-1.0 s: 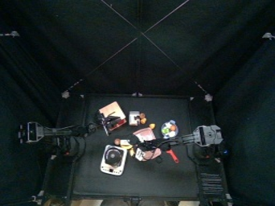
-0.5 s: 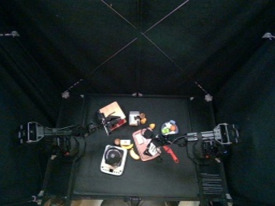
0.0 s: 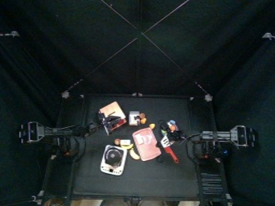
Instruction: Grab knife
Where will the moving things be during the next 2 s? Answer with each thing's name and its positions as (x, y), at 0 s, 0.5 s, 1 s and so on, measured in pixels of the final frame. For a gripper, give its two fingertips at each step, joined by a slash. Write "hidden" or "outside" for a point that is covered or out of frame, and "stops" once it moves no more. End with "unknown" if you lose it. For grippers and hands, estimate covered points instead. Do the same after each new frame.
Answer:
robot's right gripper: (155, 146)/(161, 141) (164, 151)/(171, 147) (168, 159)/(175, 154) (169, 160)/(176, 155) (170, 160)/(175, 157)

